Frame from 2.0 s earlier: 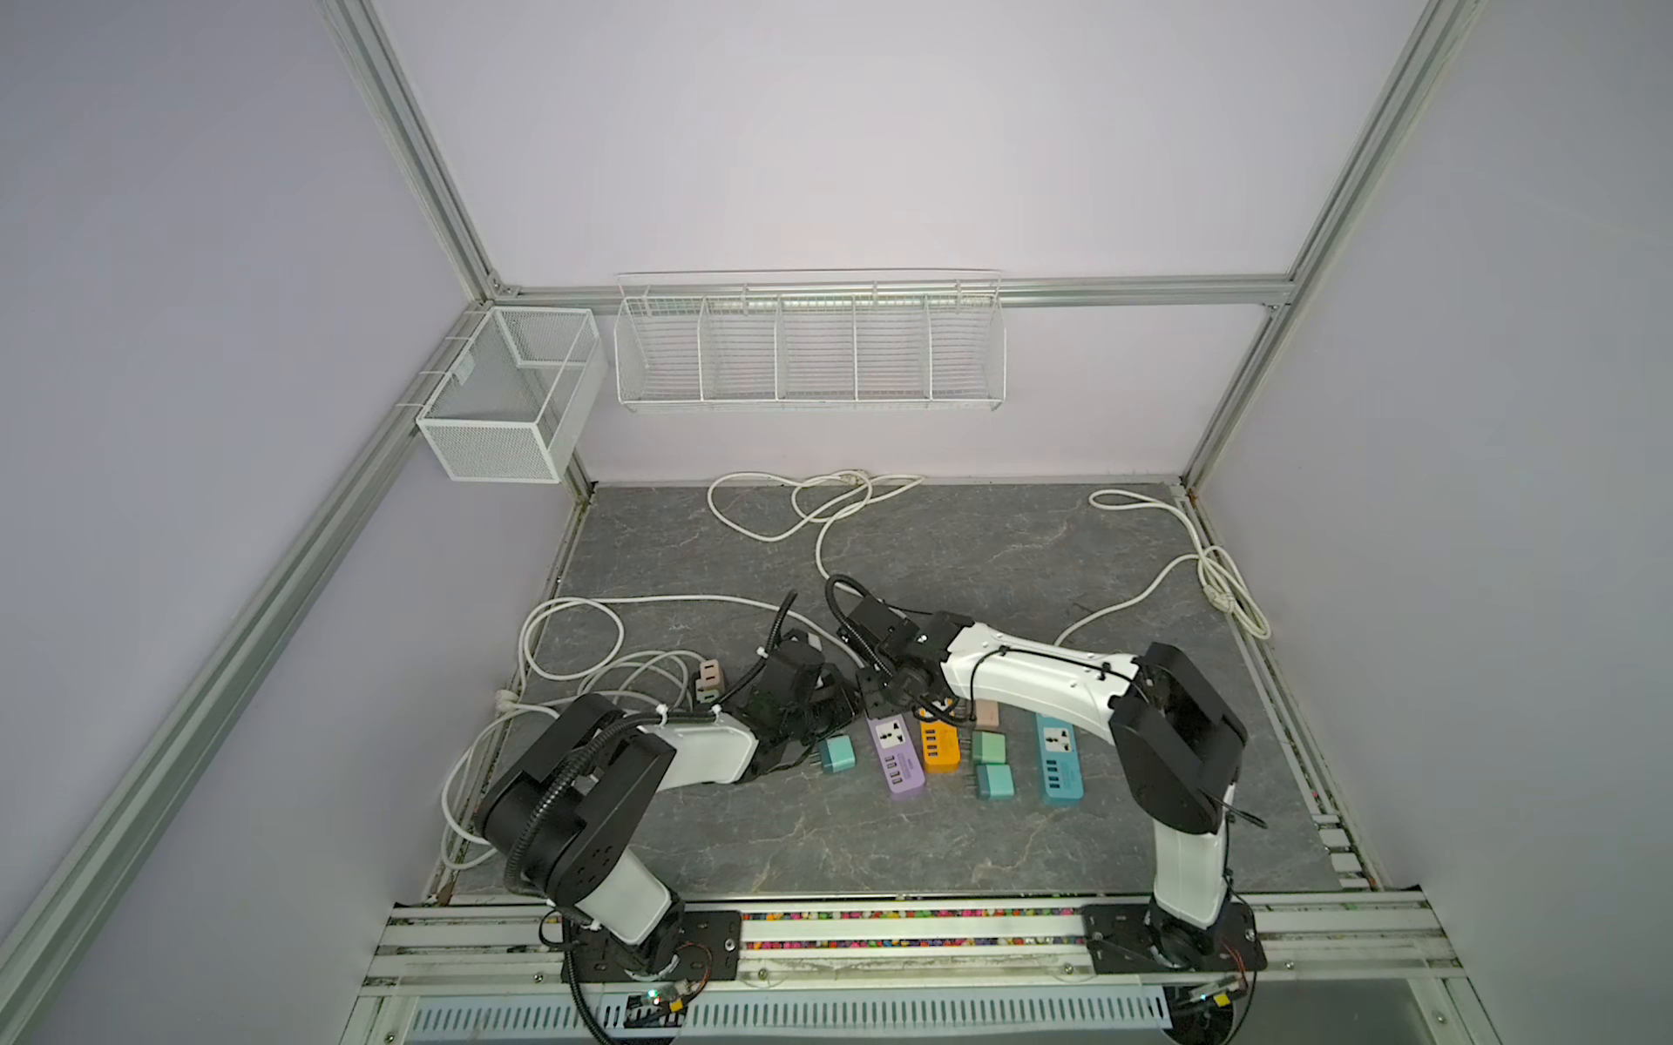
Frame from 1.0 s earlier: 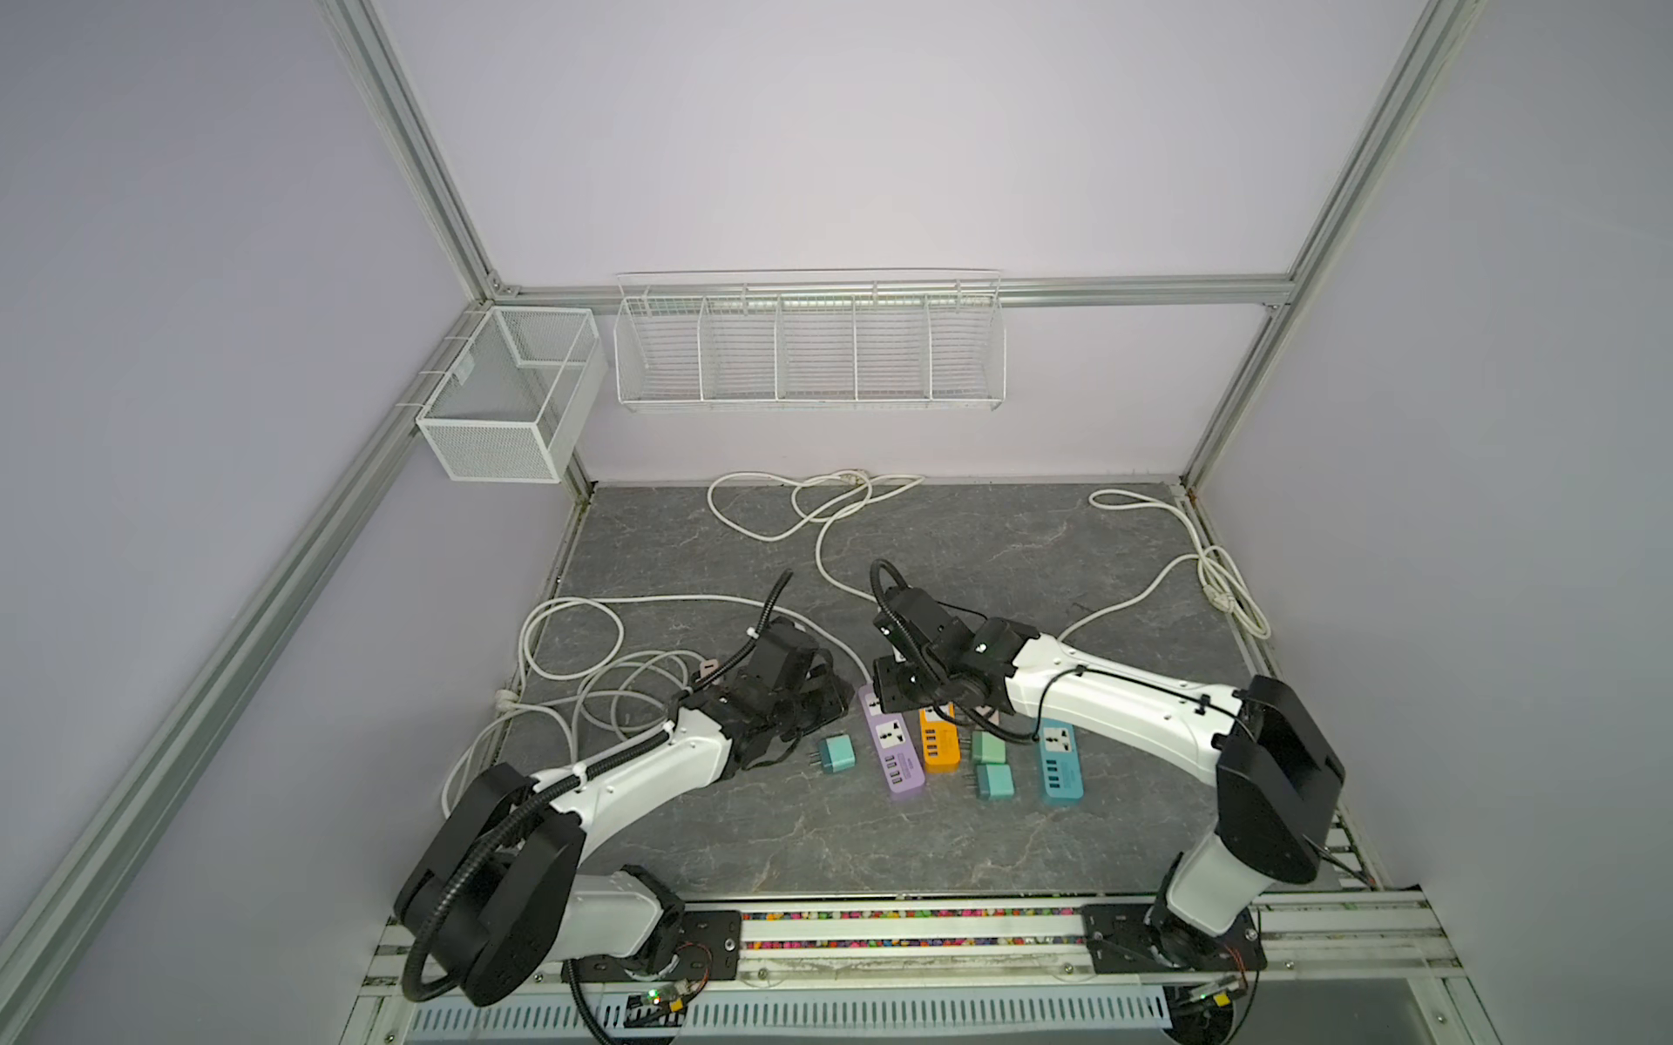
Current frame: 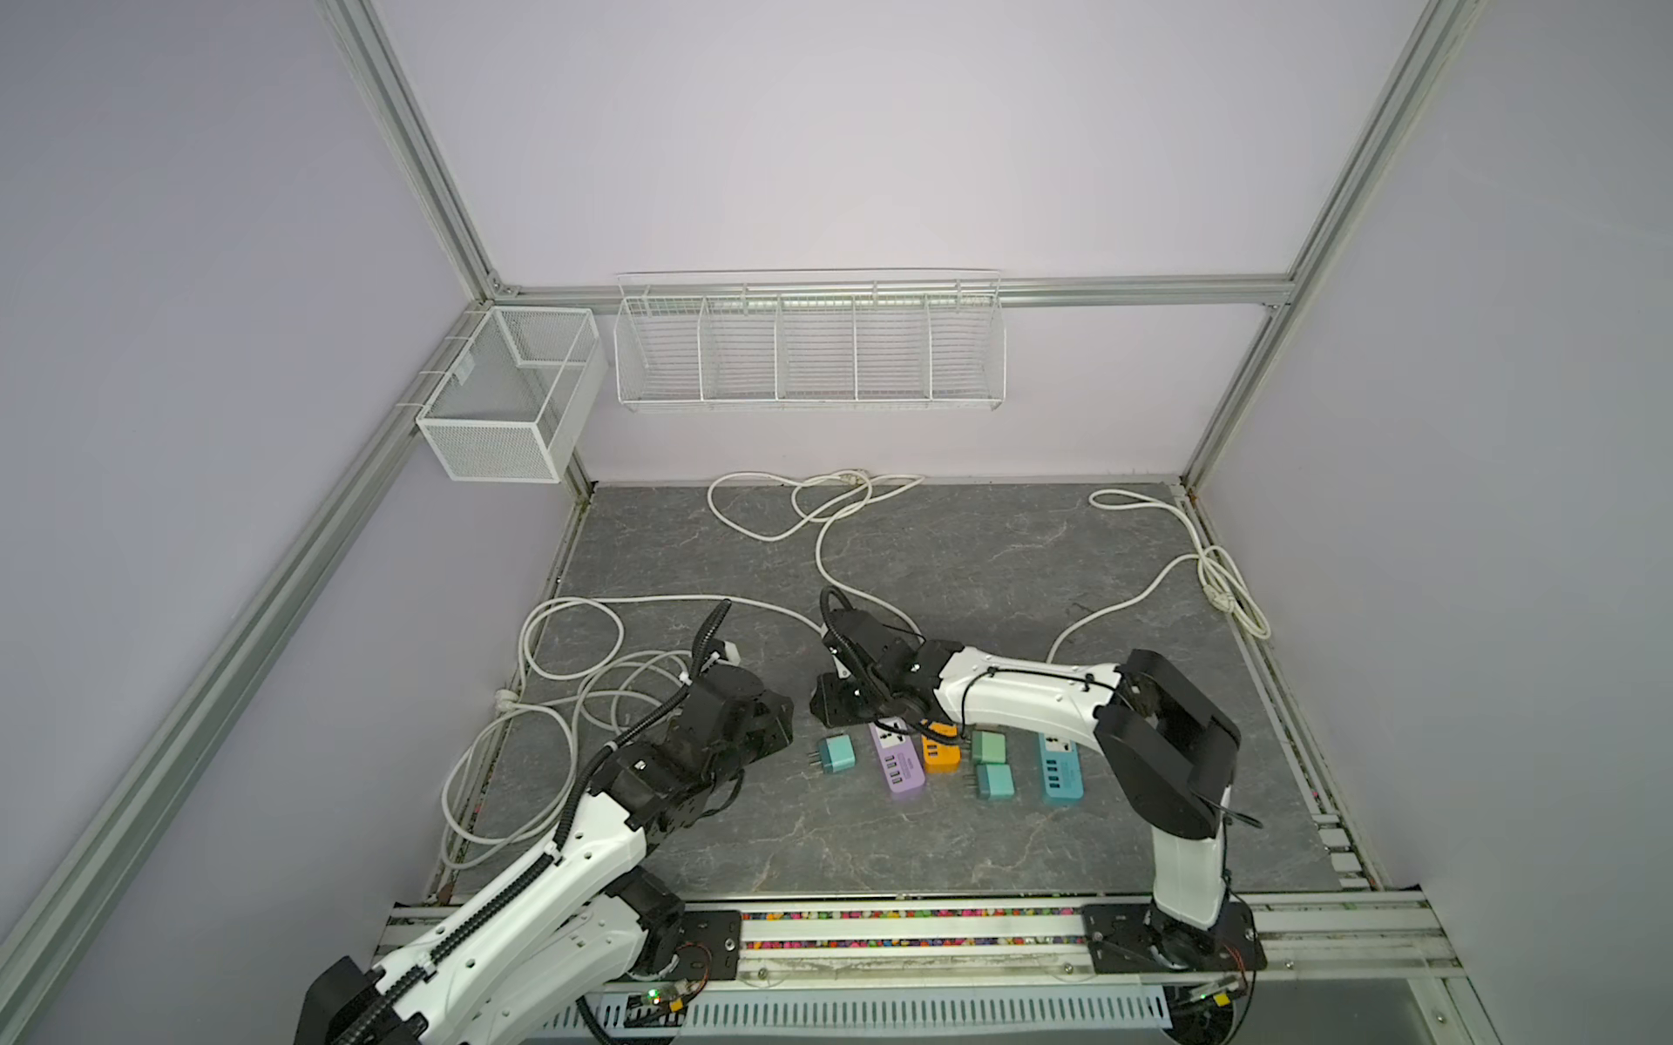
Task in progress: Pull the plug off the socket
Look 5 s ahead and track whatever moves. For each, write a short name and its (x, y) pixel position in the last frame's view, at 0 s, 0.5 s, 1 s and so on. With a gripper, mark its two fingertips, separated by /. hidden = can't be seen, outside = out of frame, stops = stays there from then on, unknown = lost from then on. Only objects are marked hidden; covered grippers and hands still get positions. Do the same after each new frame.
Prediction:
pink plug: hidden hidden hidden (708, 674) (708, 674) hidden hidden hidden hidden hidden (771, 698)
left gripper: (787, 705)/(789, 729) (782, 712)/(785, 736) (782, 713)/(784, 737) (771, 720)/(777, 749) (761, 714)/(769, 752) (750, 708)/(758, 748) (748, 714)/(756, 750) (759, 729)/(764, 760) (776, 740)/(780, 772) (791, 750)/(792, 783) (800, 758)/(800, 794)
right gripper: (821, 721)/(816, 695) (816, 726)/(811, 700) (813, 729)/(808, 698) (827, 731)/(817, 696) (848, 742)/(833, 706) (857, 750)/(842, 713) stops

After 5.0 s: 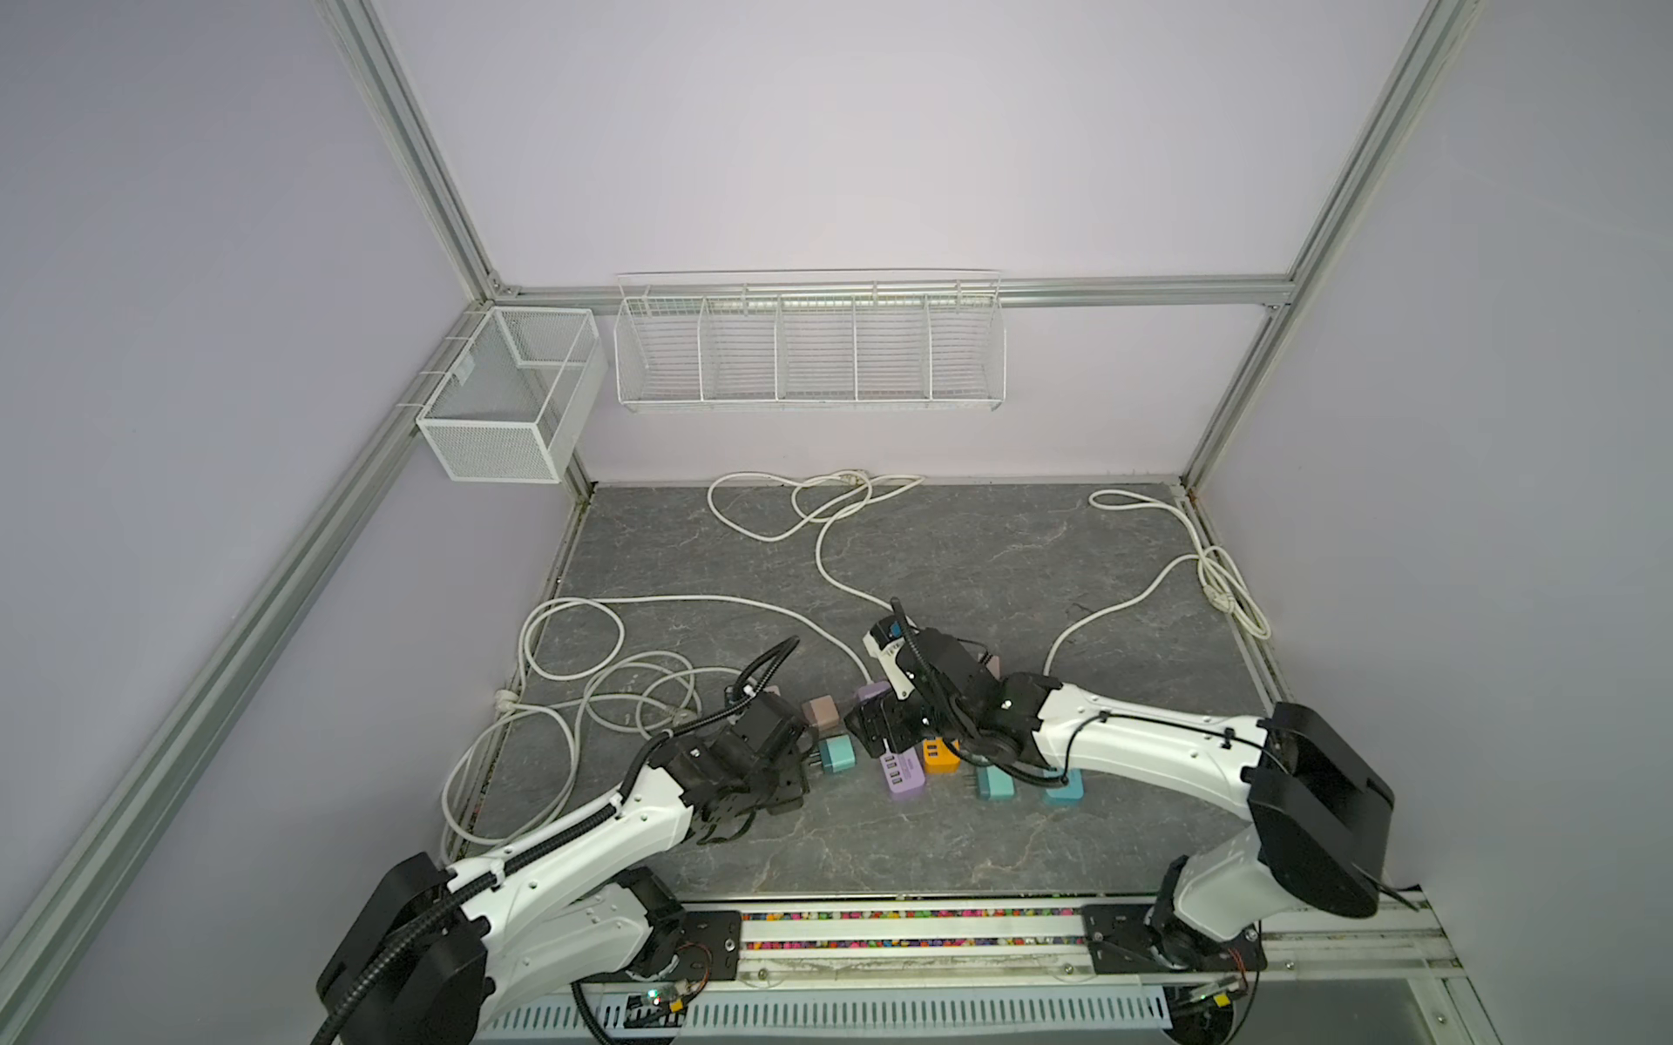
left gripper: (800, 758)/(800, 794) (767, 728)/(770, 765) (750, 717)/(755, 752) (756, 734)/(761, 763) stops
right gripper: (865, 750)/(850, 711) (833, 756)/(817, 717) (803, 759)/(788, 720) (779, 755)/(763, 716) stops

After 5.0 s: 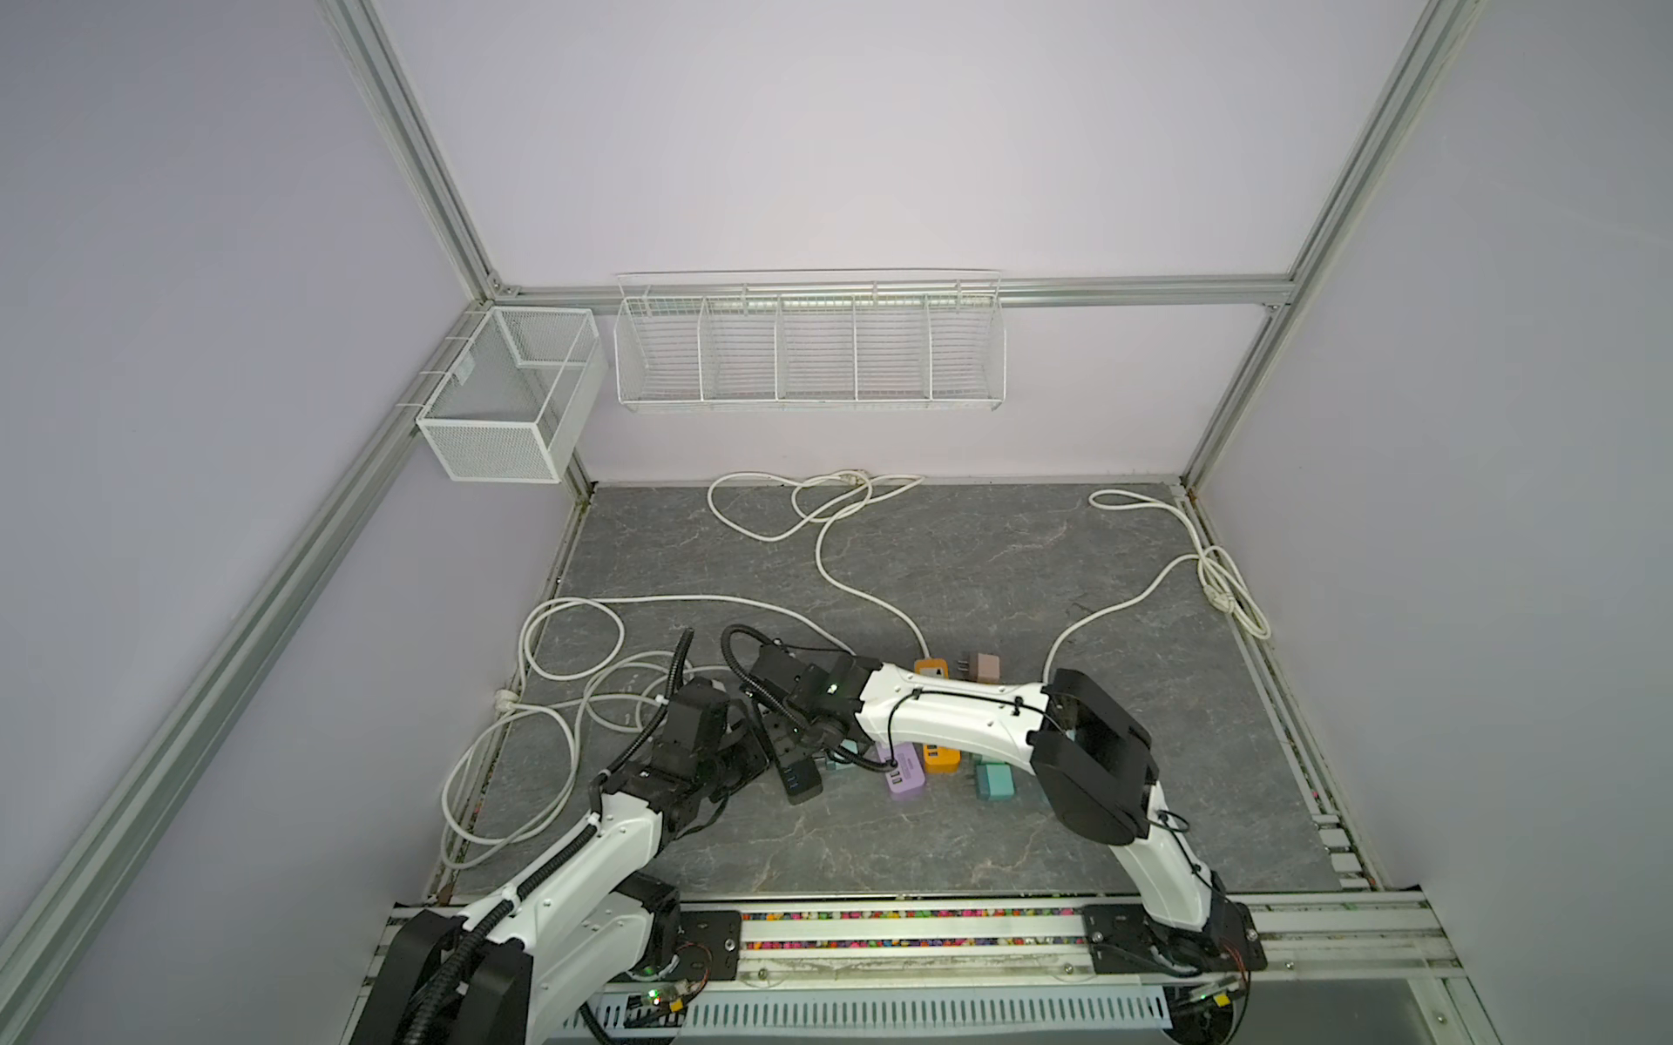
left gripper: (766, 737)/(771, 760) (766, 737)/(771, 760) (765, 738)/(771, 761) (764, 739)/(771, 762) (763, 739)/(771, 763) (758, 734)/(766, 760) (756, 713)/(763, 742) (751, 712)/(760, 742) (747, 711)/(756, 742) stops
right gripper: (782, 742)/(771, 716) (782, 742)/(771, 716) (791, 742)/(780, 716) (800, 742)/(790, 716) (818, 739)/(808, 713) (844, 698)/(836, 671) (816, 687)/(810, 661) (816, 683)/(810, 655) (817, 678)/(810, 649) (818, 674)/(810, 643) (803, 700)/(793, 664)

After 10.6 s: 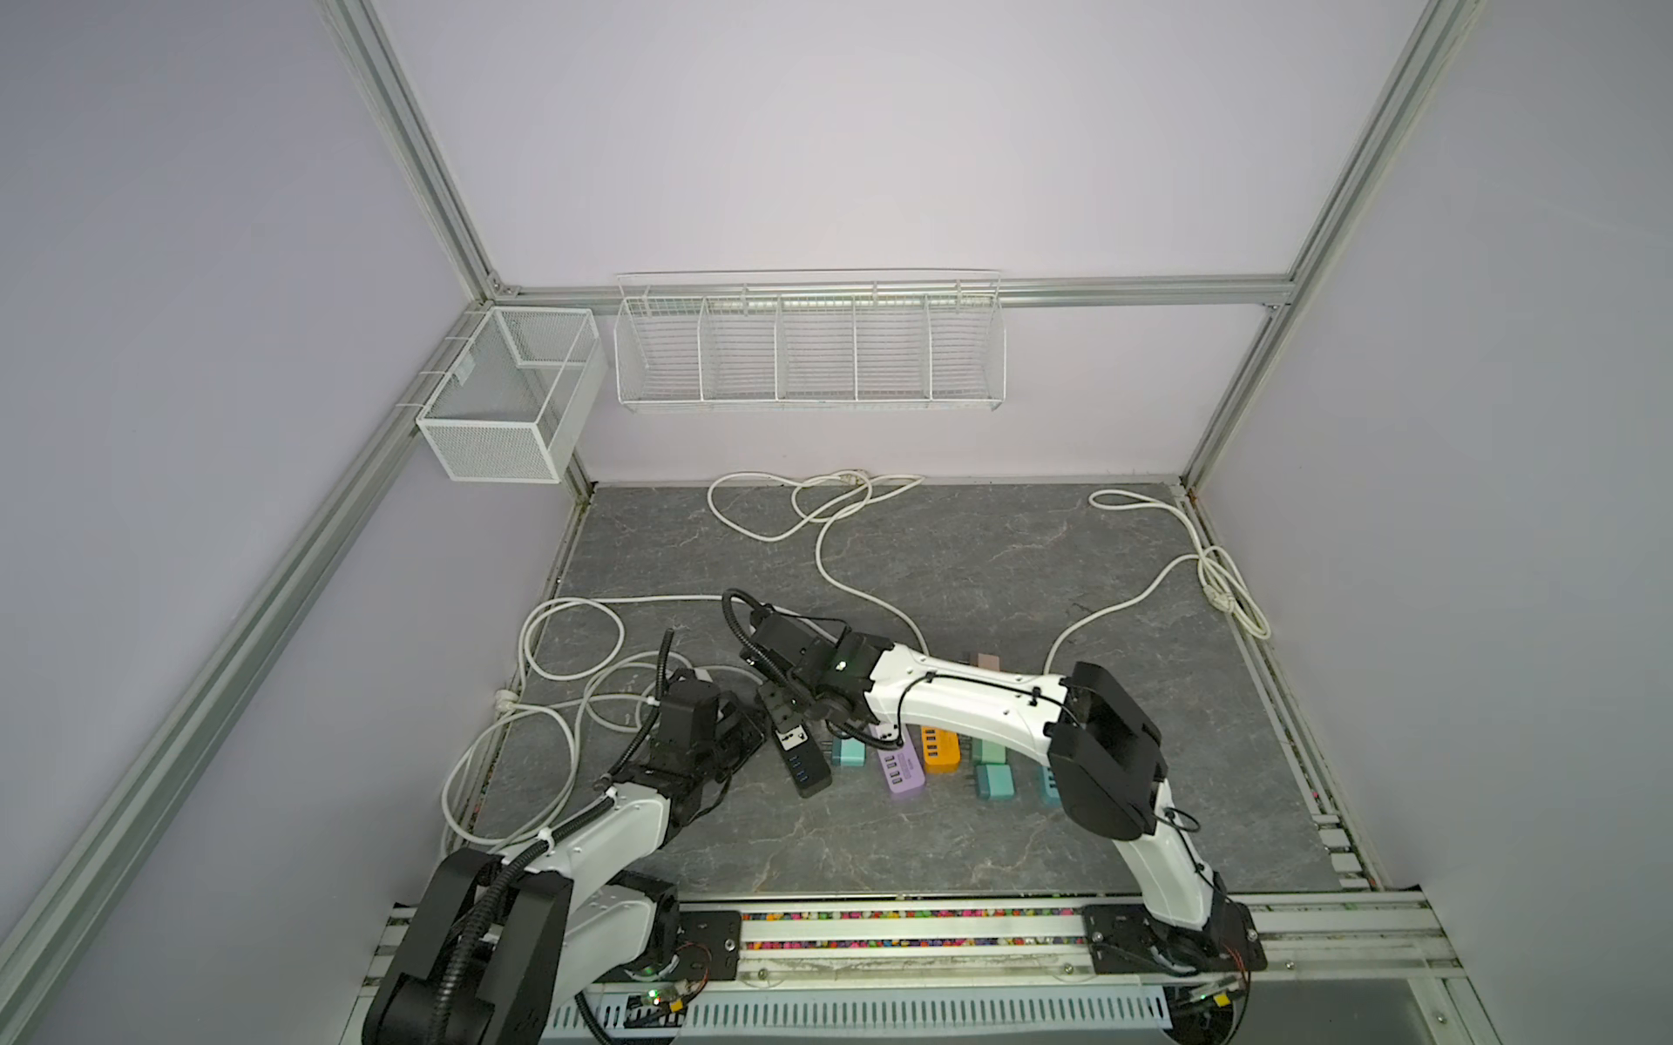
left gripper: (758, 716)/(769, 739) (754, 723)/(763, 747) (761, 715)/(771, 744) (775, 697)/(789, 737) (784, 695)/(800, 739) (782, 692)/(798, 735) (736, 663)/(760, 702) (659, 647)/(696, 676) (629, 641)/(680, 648) (634, 619)/(689, 619) (637, 612)/(692, 612)
right gripper: (779, 708)/(771, 684) (839, 699)/(831, 673) (865, 678)/(858, 653) (868, 653)/(863, 629) (865, 651)/(863, 626) (865, 647)/(865, 613) (947, 623)/(951, 586) (1083, 646)/(1090, 606) (1107, 676)/(1115, 639) (1090, 670)/(1093, 636) (1090, 667)/(1093, 633)

